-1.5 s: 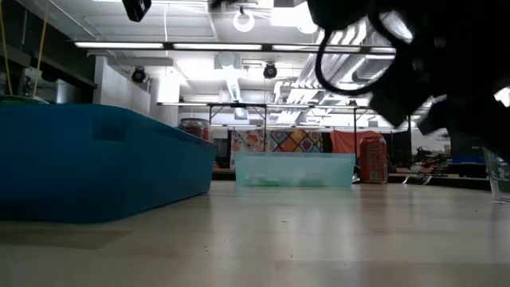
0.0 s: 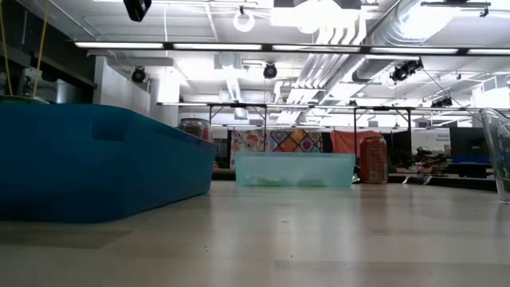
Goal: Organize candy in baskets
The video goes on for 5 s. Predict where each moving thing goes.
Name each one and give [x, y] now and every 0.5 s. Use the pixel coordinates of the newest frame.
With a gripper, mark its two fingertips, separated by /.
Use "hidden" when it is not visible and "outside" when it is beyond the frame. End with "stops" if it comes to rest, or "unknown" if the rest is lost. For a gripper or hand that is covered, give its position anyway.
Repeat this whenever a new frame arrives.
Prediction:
robot's right gripper: outside outside outside [422, 1]/[424, 36] [400, 16]/[404, 46] [397, 17]/[402, 46] [398, 17]/[403, 47] outside/[401, 33] outside outside outside

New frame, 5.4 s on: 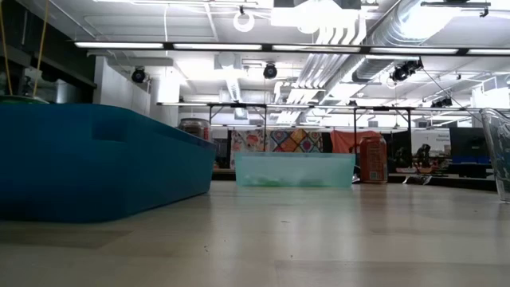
robot's left gripper: outside outside [203, 14]/outside [203, 22]/[211, 2] [120, 115]/[138, 117] [89, 167]/[108, 170] [78, 179]/[97, 183] [117, 165]/[118, 165] [215, 51]/[215, 51] outside outside
robot's right gripper: outside outside outside outside outside [419, 57]/[440, 67] [402, 70]/[421, 77] [409, 68]/[421, 73] [392, 35]/[391, 44] outside outside

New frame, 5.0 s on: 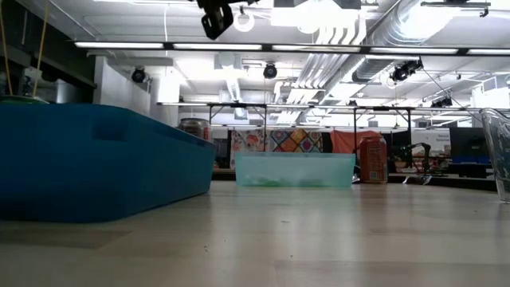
robot's left gripper: outside outside [251, 9]/outside [217, 52]/[221, 36] [222, 68]/[227, 49] [225, 67]/[232, 50] [157, 105]/[171, 103] [133, 157]/[147, 154] [128, 165]/[142, 161] [131, 179]/[140, 174] [128, 181]/[138, 178]
robot's right gripper: outside outside outside [424, 28]/[424, 28] outside outside [437, 34]/[438, 52] [391, 57]/[409, 69] stops

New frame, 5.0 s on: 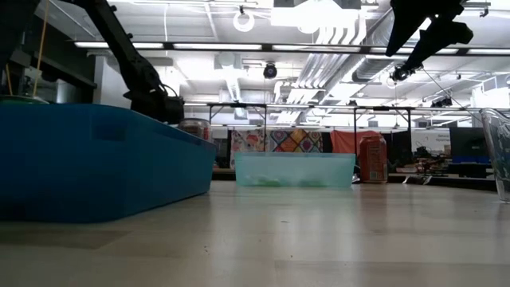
robot's left gripper: [128, 181]/[138, 178] [145, 162]/[145, 162] [135, 167]/[135, 167] [139, 178]/[139, 178] [170, 180]/[170, 180] [168, 148]/[168, 148] [158, 166]/[165, 165] [146, 171]/[160, 169] [145, 184]/[158, 182] [188, 103]/[188, 103] outside
robot's right gripper: [389, 57]/[406, 69] [389, 58]/[406, 69] [387, 56]/[405, 69] [387, 56]/[405, 69] [387, 56]/[403, 68] [386, 56]/[403, 68] [385, 56]/[402, 68] [385, 56]/[402, 67] [385, 56]/[402, 67] [364, 41]/[379, 54] outside

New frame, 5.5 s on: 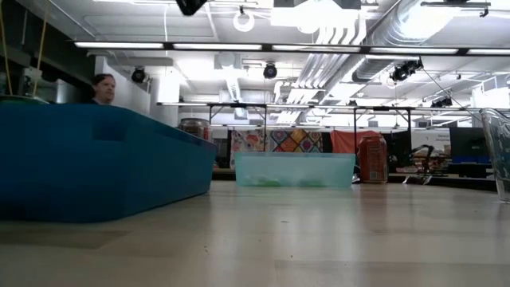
robot's left gripper: outside outside outside outside outside outside outside outside [193, 6]/outside [199, 0]/outside [201, 4]/outside
robot's right gripper: outside outside outside outside outside outside outside outside outside outside [455, 9]/[452, 36]

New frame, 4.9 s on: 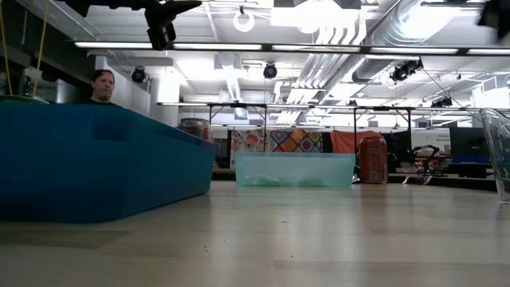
translucent mint green basket: [295, 170] [295, 170] [295, 170] [295, 170] [294, 170] [293, 170] [292, 170] [292, 170] [290, 170] [284, 170] [284, 170]
robot's right gripper: outside/[508, 44] [386, 75]/[410, 83] [350, 144]/[370, 153] [347, 169]/[365, 176] [354, 174]/[363, 178] [348, 174]/[357, 178] [348, 172]/[356, 176] [356, 181]/[360, 183] [357, 185]/[357, 185] [357, 161]/[357, 161] [349, 167]/[349, 167]

